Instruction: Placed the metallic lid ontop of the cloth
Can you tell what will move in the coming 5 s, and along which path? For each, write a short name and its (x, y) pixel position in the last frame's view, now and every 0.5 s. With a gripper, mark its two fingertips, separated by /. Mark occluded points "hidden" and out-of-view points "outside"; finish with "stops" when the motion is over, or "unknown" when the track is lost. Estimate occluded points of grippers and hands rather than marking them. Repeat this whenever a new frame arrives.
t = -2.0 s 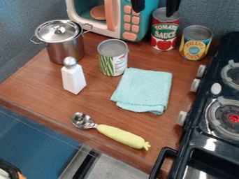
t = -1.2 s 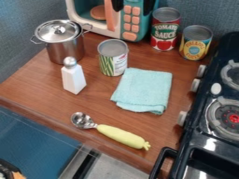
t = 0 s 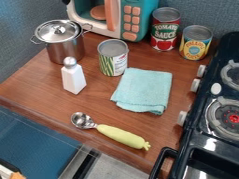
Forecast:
black robot gripper: (66, 4)/(94, 0) (64, 17)/(91, 20) (58, 20)/(84, 23) (54, 20)/(80, 23) (50, 22)/(77, 24) (46, 24)/(73, 26) (42, 26)/(69, 28) (42, 30)/(68, 32) (44, 32)/(66, 33) (49, 32)/(62, 33) (52, 30)/(63, 31)

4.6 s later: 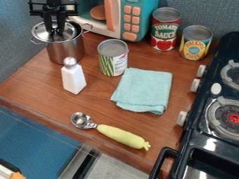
round metal lid: (54, 32) (58, 29) (61, 27) (70, 25) (82, 23) (103, 33) (128, 40) (143, 50) (149, 57) (148, 62) (146, 65)
black robot gripper: (50, 32)/(61, 33) (53, 30)/(64, 30) (56, 28)/(66, 28) (64, 26)/(75, 26) (76, 24)/(87, 24) (98, 34)/(108, 34) (122, 41)/(133, 42) (137, 52)/(147, 53) (143, 59)/(152, 60) (141, 63)/(151, 64) (140, 66)/(150, 68)

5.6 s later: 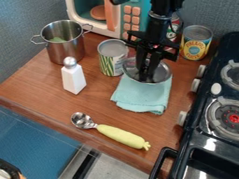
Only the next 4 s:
round metal lid: (147, 70) (149, 65) (144, 69) (135, 77) (139, 81) (147, 88) (149, 89) stops
black robot gripper: (140, 70)/(151, 72) (144, 64)/(153, 67) (139, 68)/(149, 71) (128, 76)/(139, 79) (133, 80)/(144, 83) (141, 86)/(152, 90) (140, 77)/(158, 82) (136, 65)/(162, 71) (134, 57)/(165, 65)

